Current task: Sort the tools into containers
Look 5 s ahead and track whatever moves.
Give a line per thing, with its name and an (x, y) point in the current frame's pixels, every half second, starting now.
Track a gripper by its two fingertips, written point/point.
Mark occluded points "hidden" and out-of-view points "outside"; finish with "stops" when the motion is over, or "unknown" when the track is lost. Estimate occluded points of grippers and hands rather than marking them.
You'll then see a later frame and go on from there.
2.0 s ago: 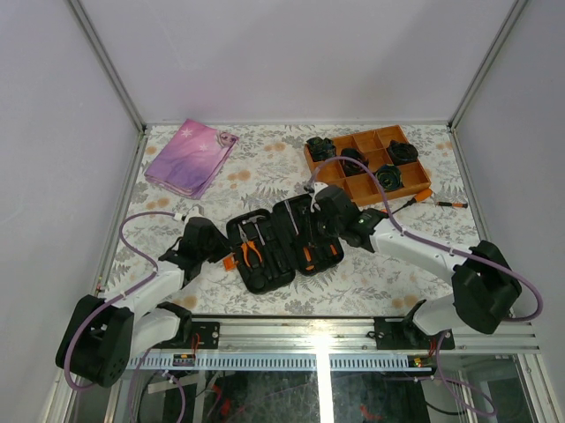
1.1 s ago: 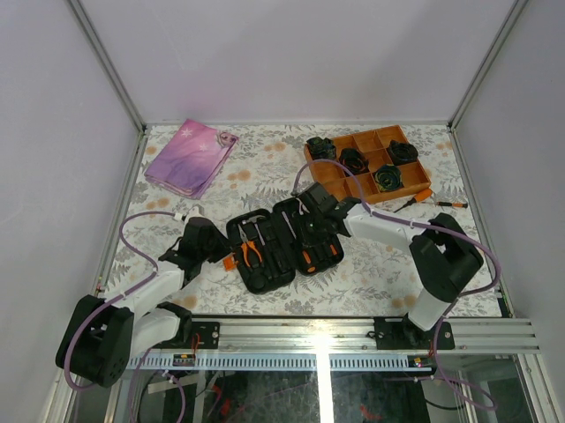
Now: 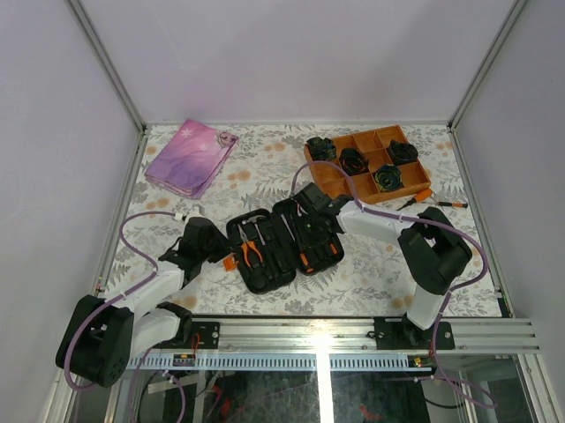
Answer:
black tool case: (284, 243) (284, 243) (284, 243) (282, 242) (278, 237) (276, 235) (274, 238) (269, 244) stops
silver-shaft screwdriver: (298, 246) (298, 246) (298, 246) (295, 245) (289, 242) (288, 240) (286, 243) (280, 252) stops
robot's left gripper: (232, 246)/(234, 244) (232, 246)/(234, 244) (232, 246)/(234, 244) (231, 244)/(233, 243) (220, 230)/(225, 227) (216, 221)/(225, 214) (237, 233)/(247, 229) (249, 241)/(261, 237) (255, 244)/(269, 241) (272, 260)/(285, 259) (279, 263)/(290, 262)
robot's right gripper: (297, 250)/(307, 247) (297, 236)/(302, 235) (296, 240)/(300, 239) (295, 233)/(298, 232) (322, 235)/(329, 233) (326, 242)/(330, 240) (327, 251)/(330, 251) (321, 271)/(329, 269) (324, 256)/(336, 254) (328, 244)/(339, 244) (329, 240)/(339, 240)

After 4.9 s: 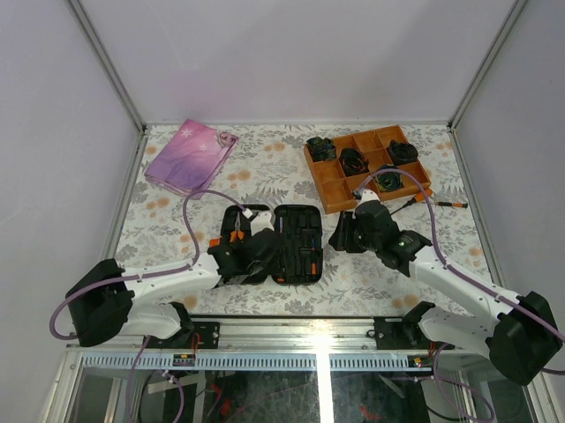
robot's left gripper: (278, 263)/(289, 262) (279, 260)/(289, 259) (275, 262)/(284, 262) (276, 262)/(282, 262) (275, 270)/(281, 270) stops
robot's right gripper: (330, 240)/(340, 240) (327, 240)/(336, 240) (325, 244)/(332, 243) (314, 225)/(322, 225) (298, 226)/(304, 227) (284, 227)/(288, 228) (282, 225)/(285, 225) (283, 227)/(286, 227) stops

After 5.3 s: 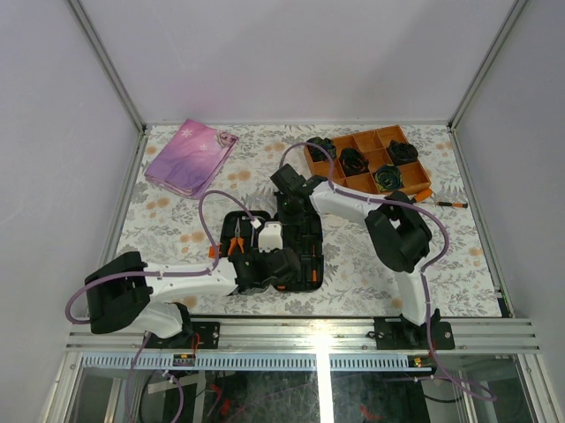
robot's left gripper: (277, 273)/(282, 273) (277, 274)/(282, 274) (270, 282)/(282, 283) (253, 260)/(271, 258) (239, 255)/(257, 250) (237, 257)/(256, 253) (237, 256)/(256, 252) (234, 254)/(253, 250) (227, 230)/(248, 229) stops
robot's right gripper: (284, 231)/(284, 231) (284, 233)/(285, 233) (281, 232)/(287, 231) (311, 225)/(325, 224) (322, 258)/(335, 259) (317, 271)/(326, 271) (322, 258)/(324, 258) (321, 232)/(333, 229) (392, 199)/(406, 205) (409, 202)/(422, 210) (408, 196)/(420, 204)

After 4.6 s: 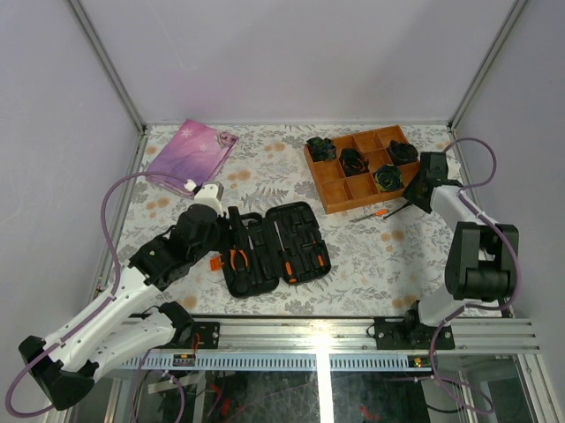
orange-handled black-shaft screwdriver: (411, 202) (411, 202) (411, 202) (411, 204) (411, 197) (342, 211) (305, 224) (287, 233) stops
robot's left gripper: (225, 230)/(246, 230) (225, 230)/(247, 231) (225, 230)/(247, 231) (225, 230)/(247, 231) (226, 231)/(248, 232) (213, 225)/(232, 220) (206, 222)/(225, 216) stops
robot's right gripper: (410, 198)/(422, 205) (409, 196)/(420, 203) (410, 198)/(419, 204) (414, 199)/(419, 202) (420, 184)/(426, 187) (341, 193)/(347, 193) (290, 220)/(296, 217) (286, 235)/(291, 232) (287, 231)/(293, 229) (287, 232)/(294, 228) (286, 228)/(294, 223)

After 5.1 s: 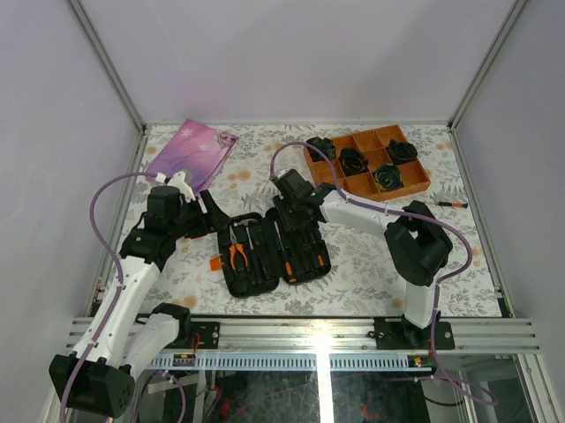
robot's right gripper: (285, 226)/(293, 223) (288, 230)/(292, 228) (288, 227)/(291, 225) (286, 228)/(295, 224) (289, 228)/(293, 226) (290, 232)/(293, 231) (291, 232)/(291, 232) (292, 234)/(292, 234) (293, 239)/(293, 239) (293, 241)/(293, 241) (289, 237)/(292, 236)

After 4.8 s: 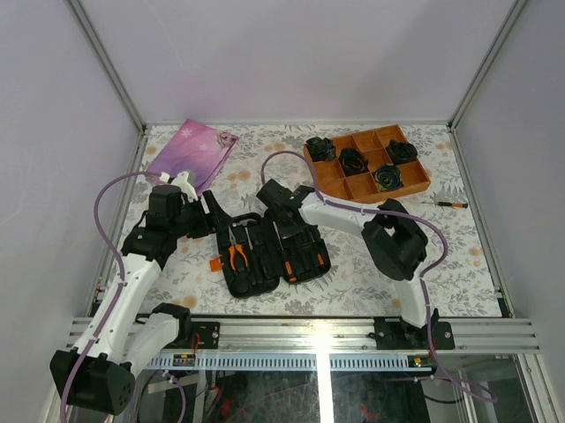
robot's left gripper: (213, 223)/(231, 219) (213, 223)/(231, 219) (213, 223)/(232, 219) (213, 223)/(232, 219) (213, 224)/(232, 219) (214, 224)/(232, 219) (214, 224)/(232, 219) (214, 224)/(233, 219) (215, 225)/(233, 220) (215, 234)/(233, 226) (219, 234)/(239, 226)
robot's right gripper: (292, 240)/(292, 240) (286, 241)/(295, 238) (287, 230)/(289, 229) (289, 233)/(290, 233) (289, 233)/(289, 233) (290, 237)/(290, 237) (287, 240)/(287, 240) (284, 239)/(284, 239) (280, 229)/(283, 228) (308, 238)/(317, 236) (314, 254)/(320, 253)

